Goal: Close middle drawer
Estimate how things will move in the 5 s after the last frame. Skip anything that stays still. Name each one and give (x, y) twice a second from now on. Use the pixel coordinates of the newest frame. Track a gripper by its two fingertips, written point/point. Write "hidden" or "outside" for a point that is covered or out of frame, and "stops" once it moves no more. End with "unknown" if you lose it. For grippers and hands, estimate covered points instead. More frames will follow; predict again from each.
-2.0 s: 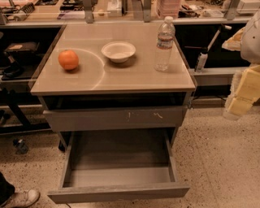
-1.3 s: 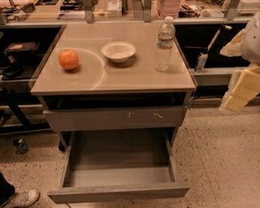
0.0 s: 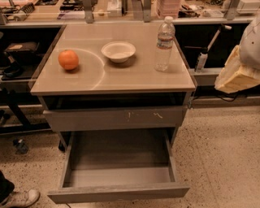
robot gripper: (217, 88)/(216, 83) (204, 118)/(203, 114) (186, 156)/(185, 151) (181, 173)/(180, 168) (181, 176)/(181, 171) (167, 196)/(167, 193) (156, 206)/(156, 206) (152, 206)/(152, 206) (148, 206)/(148, 206) (147, 206)/(148, 205) (147, 206)/(147, 202)

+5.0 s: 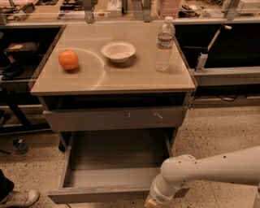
grey wooden drawer: (119, 162) (119, 162) (119, 162) (119, 158) (119, 156) (119, 155) (119, 155) (119, 155) (119, 155) (119, 152) (119, 150)
robot gripper: (147, 206)/(147, 202) (147, 206)/(147, 202) (147, 206)/(147, 202) (146, 206)/(151, 190) (146, 206)/(151, 189) (146, 206)/(149, 195) (146, 206)/(147, 202) (145, 199)/(146, 195) (143, 192)/(144, 188) (142, 190)/(143, 186) (141, 187)/(143, 183)

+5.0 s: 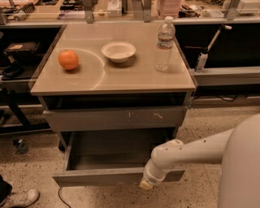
grey wooden drawer: (119, 150) (119, 150) (119, 143) (119, 141) (119, 141) (119, 141) (119, 141) (119, 141) (119, 141) (119, 140) (119, 138)
robot gripper: (141, 187)/(143, 183) (141, 193)/(144, 180) (139, 204)/(149, 168) (140, 203)/(148, 170) (141, 194)/(144, 178) (141, 186)/(142, 183) (141, 181)/(141, 178) (140, 178)/(140, 174) (139, 173)/(140, 170) (138, 170)/(139, 167) (137, 174)/(140, 163)

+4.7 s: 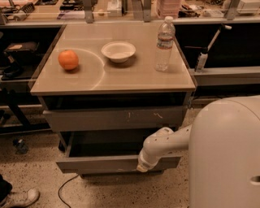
grey wooden drawer: (119, 140) (119, 137) (119, 134) (119, 132) (119, 131) (119, 131) (119, 131) (119, 131) (119, 131) (119, 130) (119, 128)
robot gripper: (138, 169)/(139, 166) (137, 176)/(141, 162) (136, 182)/(143, 157) (136, 185)/(143, 156) (137, 180)/(142, 159) (138, 173)/(140, 164) (137, 164)/(138, 161) (136, 158)/(137, 155) (136, 158)/(137, 155) (136, 161)/(138, 154) (134, 169)/(140, 149)

